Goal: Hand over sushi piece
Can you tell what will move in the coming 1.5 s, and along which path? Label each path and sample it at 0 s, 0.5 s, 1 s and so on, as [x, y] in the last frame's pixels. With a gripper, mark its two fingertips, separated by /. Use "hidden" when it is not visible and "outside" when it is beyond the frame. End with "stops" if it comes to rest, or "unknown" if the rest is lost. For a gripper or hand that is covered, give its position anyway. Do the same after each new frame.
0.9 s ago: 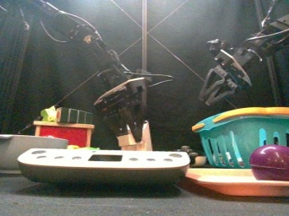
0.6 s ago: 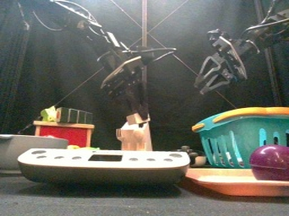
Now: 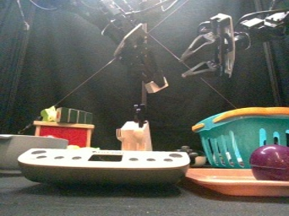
right gripper: [180, 61]/[182, 76] [169, 71]/[173, 86] [165, 69]/[161, 91] [170, 71]/[167, 89]

